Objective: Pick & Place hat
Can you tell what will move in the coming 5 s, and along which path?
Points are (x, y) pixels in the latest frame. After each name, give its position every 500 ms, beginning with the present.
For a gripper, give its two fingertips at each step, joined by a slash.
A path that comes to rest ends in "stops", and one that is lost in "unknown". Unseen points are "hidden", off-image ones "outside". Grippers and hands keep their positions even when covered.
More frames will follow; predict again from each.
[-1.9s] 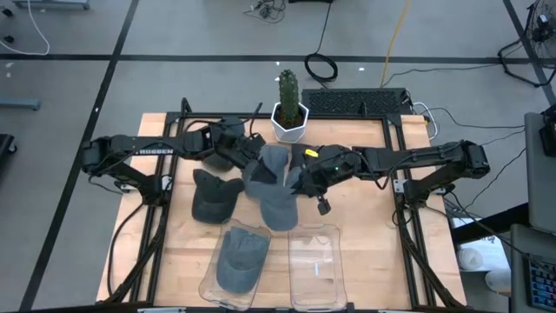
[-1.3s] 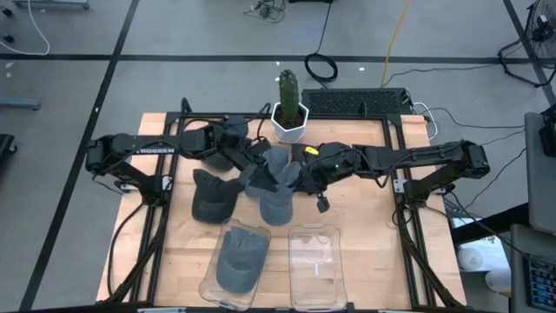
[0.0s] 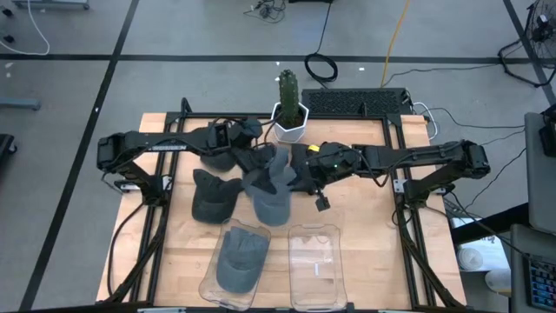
blue-grey baseball cap: (270, 192) (260, 208) (249, 234) (235, 261) (237, 264) (241, 264) (247, 259) stops
robot's left gripper: (274, 194)/(274, 194) (256, 195)/(256, 195) (232, 227)/(232, 227) (229, 263)/(229, 264) (229, 273)/(228, 274) (232, 265)/(232, 265) (250, 242)/(245, 252) (248, 240)/(235, 255) (237, 226)/(223, 242) (229, 253)/(229, 253) (226, 258)/(226, 258)
robot's right gripper: (290, 190)/(289, 185) (295, 172)/(297, 160) (291, 181)/(292, 172) stops

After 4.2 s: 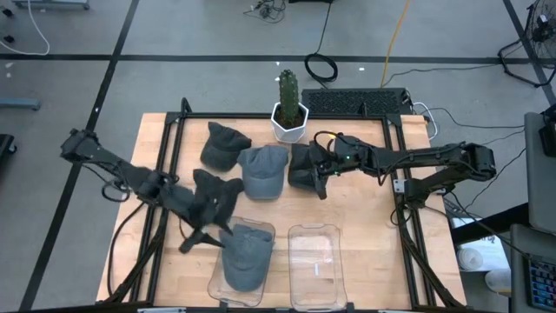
robot's left gripper: (233, 237)/(225, 248) (229, 250)/(229, 250) (230, 265)/(230, 265) (238, 260)/(238, 260) (238, 262)/(238, 262) (237, 253)/(237, 253) (230, 224)/(229, 225) (230, 189)/(230, 192) (223, 172)/(224, 174) (238, 159)/(241, 166) (266, 189)/(264, 201)
robot's right gripper: (290, 180)/(289, 170) (292, 179)/(291, 169) (292, 179)/(291, 168) (292, 179)/(291, 168) (292, 179)/(291, 169) (292, 179)/(291, 169) (294, 182)/(293, 171) (297, 181)/(297, 170) (303, 169)/(305, 159) (303, 168)/(305, 156) (308, 168)/(309, 156)

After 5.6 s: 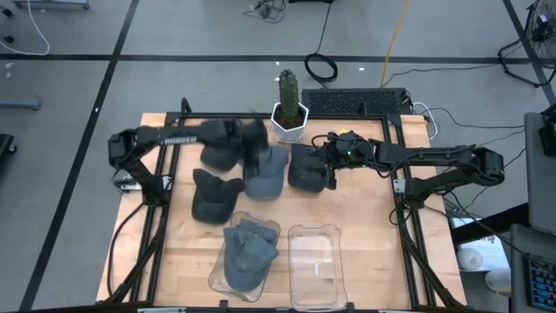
robot's left gripper: (257, 153)/(259, 164) (266, 136)/(269, 144) (261, 142)/(263, 150) (265, 144)/(265, 151) (261, 159)/(261, 169) (261, 156)/(262, 167) (263, 163)/(263, 164) (262, 161)/(262, 163) (246, 159)/(253, 169) (249, 157)/(256, 167) (248, 164)/(252, 170)

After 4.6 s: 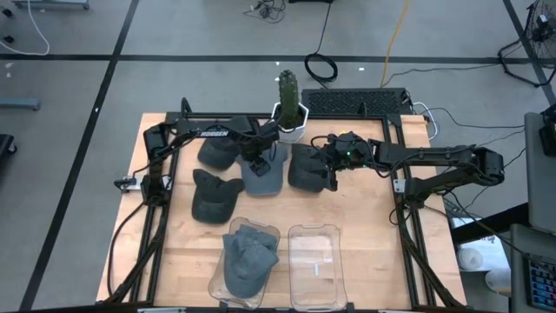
blue-grey baseball cap: (262, 169) (259, 164) (255, 154) (275, 144) (291, 147) (294, 150) (297, 158) (300, 190) (300, 188) (297, 185) (292, 191)
robot's left gripper: (247, 161)/(254, 170) (250, 162)/(251, 164) (257, 151)/(257, 151) (265, 139)/(265, 139) (280, 142)/(280, 142) (281, 143)/(281, 143) (282, 142)/(283, 143) (248, 133)/(253, 144) (241, 179)/(247, 188) (247, 194)/(244, 203) (258, 198)/(255, 207)
robot's right gripper: (309, 172)/(311, 159) (309, 171)/(310, 159) (308, 171)/(310, 159) (303, 171)/(304, 160) (303, 167)/(301, 159) (301, 174)/(297, 165) (298, 176)/(298, 175) (311, 207)/(311, 207) (316, 206)/(316, 206) (307, 203)/(307, 203) (298, 208)/(298, 208)

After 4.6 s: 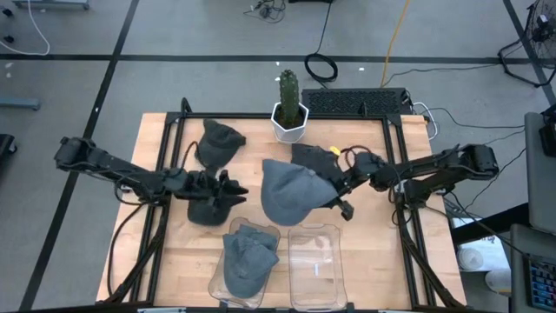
blue-grey baseball cap: (295, 190) (291, 191) (293, 210) (294, 223) (288, 195) (290, 175) (293, 156) (292, 154) (290, 154) (257, 138) (238, 170)
robot's left gripper: (249, 192)/(247, 200) (259, 201)/(256, 210) (255, 203)/(250, 211) (255, 178)/(252, 187) (253, 191)/(247, 200) (259, 173)/(257, 183) (259, 164)/(258, 173) (272, 162)/(270, 170) (276, 166)/(275, 173) (251, 161)/(251, 162) (231, 196)/(231, 197)
robot's right gripper: (303, 206)/(303, 206) (298, 208)/(298, 208) (305, 221)/(305, 221) (306, 232)/(306, 232) (295, 211)/(295, 211) (290, 181)/(290, 181) (293, 176)/(293, 176) (292, 174)/(292, 174) (291, 173)/(291, 173) (291, 174)/(291, 168) (307, 164)/(308, 158)

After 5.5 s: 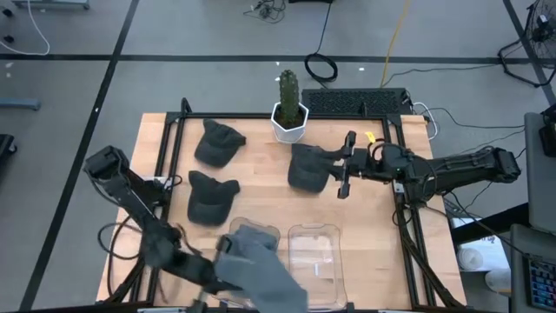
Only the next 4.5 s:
blue-grey baseball cap: (261, 277) (266, 228) (271, 187) (274, 174) (271, 180) (274, 178) (273, 180) (270, 185) stops
robot's left gripper: (244, 290)/(244, 291) (244, 235)/(244, 235) (259, 200)/(259, 200) (263, 201)/(262, 202) (259, 203)/(259, 204) (264, 200)/(264, 201) (262, 203)/(262, 204) (258, 207)/(258, 208) (260, 203)/(260, 204) (255, 204)/(256, 209)
robot's right gripper: (315, 161)/(316, 155) (314, 168)/(315, 162) (306, 137)/(307, 132) (294, 126)/(293, 123) (299, 158)/(292, 153) (297, 183)/(285, 178) (287, 187)/(279, 180) (294, 196)/(283, 190) (290, 201)/(280, 196) (288, 202)/(288, 202)

